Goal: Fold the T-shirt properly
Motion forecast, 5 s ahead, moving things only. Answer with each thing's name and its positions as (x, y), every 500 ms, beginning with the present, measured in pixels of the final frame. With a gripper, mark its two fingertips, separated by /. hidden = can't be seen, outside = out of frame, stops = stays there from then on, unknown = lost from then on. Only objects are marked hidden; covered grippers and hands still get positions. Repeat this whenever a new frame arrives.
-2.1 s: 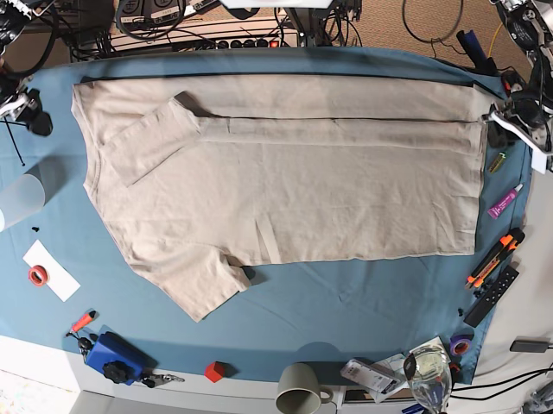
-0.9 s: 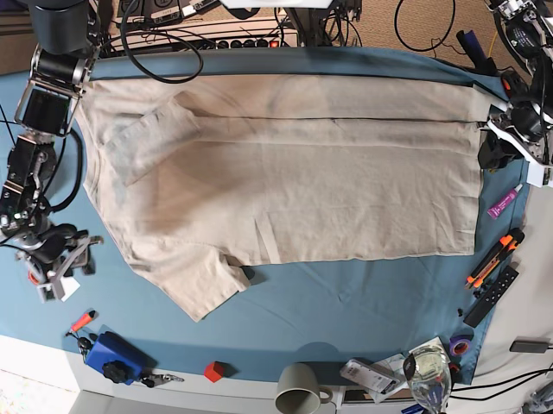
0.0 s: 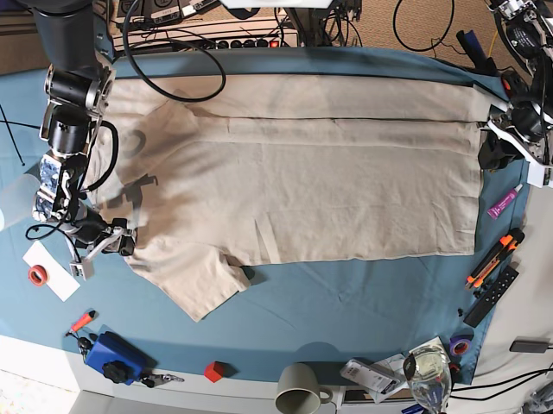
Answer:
robot's left gripper: (491, 170)/(483, 169) (491, 172)/(483, 171) (491, 172)/(483, 171) (491, 172)/(483, 171) (491, 172)/(483, 171) (495, 183)/(475, 181) (495, 183)/(475, 182) (495, 183)/(475, 182) (495, 183)/(475, 182) (513, 210)/(492, 210) (499, 251)/(478, 250)
robot's right gripper: (135, 243)/(119, 242) (136, 228)/(135, 228) (128, 214)/(127, 214) (112, 185)/(110, 185) (114, 194)/(103, 196) (94, 260)/(83, 259) (152, 250)/(140, 251) (159, 246)/(147, 245) (153, 248)/(140, 248) (177, 239)/(166, 239) (180, 238)/(169, 237)

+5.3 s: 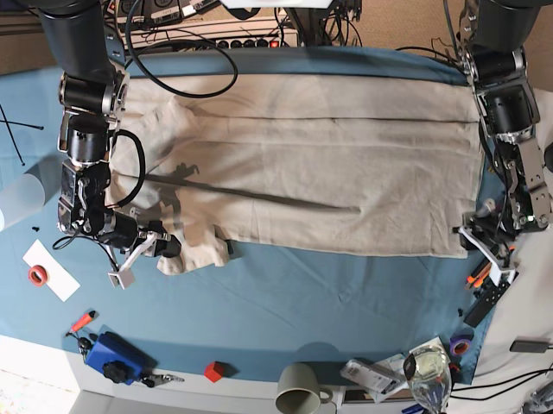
beige T-shirt: (275, 165) (275, 165) (275, 165) (275, 165) (275, 165) (275, 165) (275, 164) (275, 164) (275, 161) (275, 150) (275, 147)
robot's left gripper: (484, 247)/(464, 248) (460, 244)/(441, 246) (465, 244)/(454, 246) (475, 267)/(455, 269) (473, 244)/(454, 246) (448, 245)/(445, 246) (441, 241)/(440, 241) (442, 238)/(441, 238) (449, 234)/(448, 234) (467, 219)/(466, 220) (479, 209)/(478, 209)
robot's right gripper: (180, 236)/(169, 236) (182, 236)/(170, 236) (182, 236)/(171, 236) (182, 236)/(171, 236) (182, 235)/(171, 235) (177, 233)/(176, 233) (169, 232)/(168, 232) (166, 244)/(164, 244) (155, 236)/(153, 236) (142, 223)/(140, 223) (138, 220)/(136, 220)

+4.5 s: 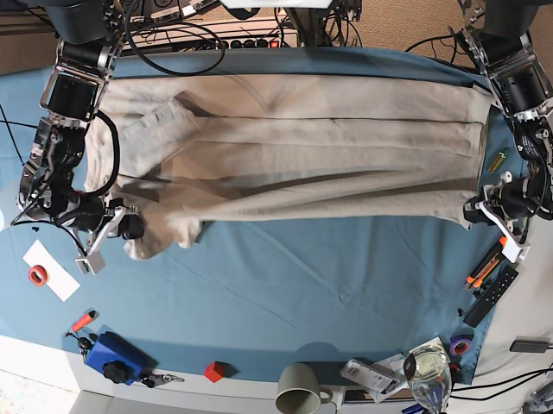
beige T-shirt: (275, 150) (275, 147) (274, 136) (273, 131) (273, 129) (273, 128) (273, 128) (273, 128) (272, 128) (271, 128) (263, 128)
robot's left gripper: (468, 221)/(467, 221) (477, 211)/(476, 211) (485, 185)/(484, 185) (487, 167)/(486, 167) (485, 154)/(484, 154) (484, 145)/(483, 144) (490, 143)/(475, 139) (481, 135)/(462, 136) (470, 130)/(459, 132) (457, 125)/(454, 125) (440, 147)/(437, 146)
robot's right gripper: (141, 225)/(140, 225) (137, 221)/(135, 222) (145, 186)/(143, 187) (132, 170)/(131, 171) (129, 142)/(127, 143) (132, 121)/(130, 122) (136, 116)/(126, 121) (134, 116)/(123, 120) stops

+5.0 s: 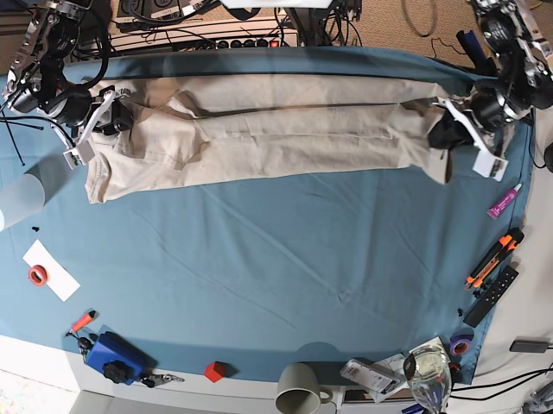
beige T-shirt: (262, 129) (242, 129) (225, 129) (221, 130) (217, 130) stops
robot's left gripper: (437, 148)/(433, 147) (374, 149)/(370, 147) (284, 143)/(281, 140) (250, 149)/(247, 146) (242, 142)/(229, 127) (272, 149)/(260, 138) (309, 131)/(297, 122) (309, 112)/(297, 104) stops
robot's right gripper: (131, 116)/(120, 120) (129, 119)/(118, 124) (126, 120)/(114, 124) (126, 119)/(114, 124) (126, 121)/(114, 125) (126, 122)/(115, 126) (118, 133)/(106, 138) (94, 166)/(71, 169) (107, 134)/(90, 133) (101, 136)/(83, 135) (120, 141)/(107, 137)

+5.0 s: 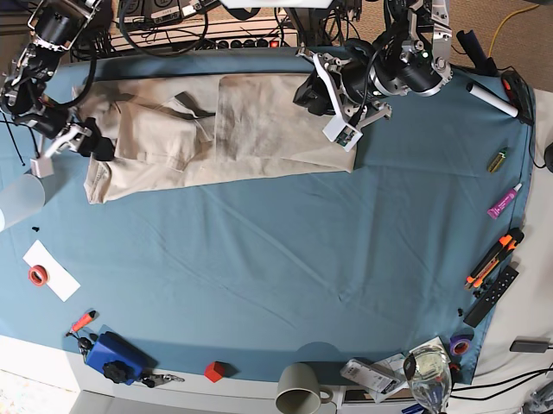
beige T-shirt: (214, 130) (215, 130) (203, 141) (218, 140) (247, 136) (266, 134) (277, 132) (293, 124) (293, 123) stops
robot's left gripper: (307, 112)/(294, 104) (307, 112)/(294, 104) (307, 111)/(295, 103) (380, 130)/(372, 127) (444, 129)/(436, 128) (448, 128)/(440, 127) (448, 127)/(440, 126) stops
robot's right gripper: (120, 141)/(107, 137) (140, 137)/(139, 137) (121, 164)/(119, 164) (135, 174)/(133, 174) (239, 150)/(237, 152) (274, 151)/(272, 154) (312, 113)/(303, 128) (342, 121)/(333, 137) (332, 126)/(322, 141) (258, 90)/(247, 101) (263, 86)/(253, 98)

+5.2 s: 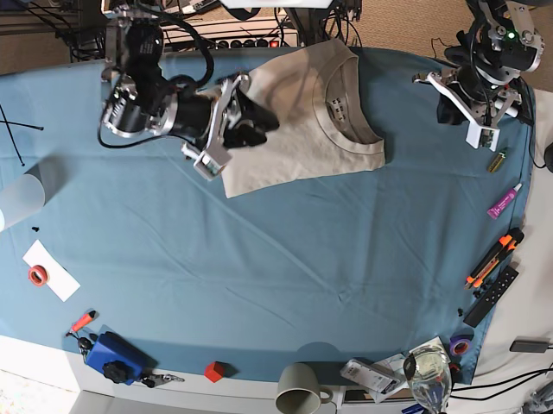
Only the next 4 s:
robot's left gripper: (448, 124)/(440, 123) (452, 131)/(444, 130) (458, 122)/(451, 121) (462, 75)/(461, 75) (460, 20)/(459, 20) outside (414, 1)/(413, 1) (413, 12)/(413, 13) (407, 20)/(406, 20)
robot's right gripper: (272, 114)/(262, 127) (272, 119)/(262, 128) (215, 112)/(202, 122) (143, 68)/(143, 68) (147, 3)/(146, 3) outside outside (185, 16)/(185, 16) (191, 19)/(191, 19)

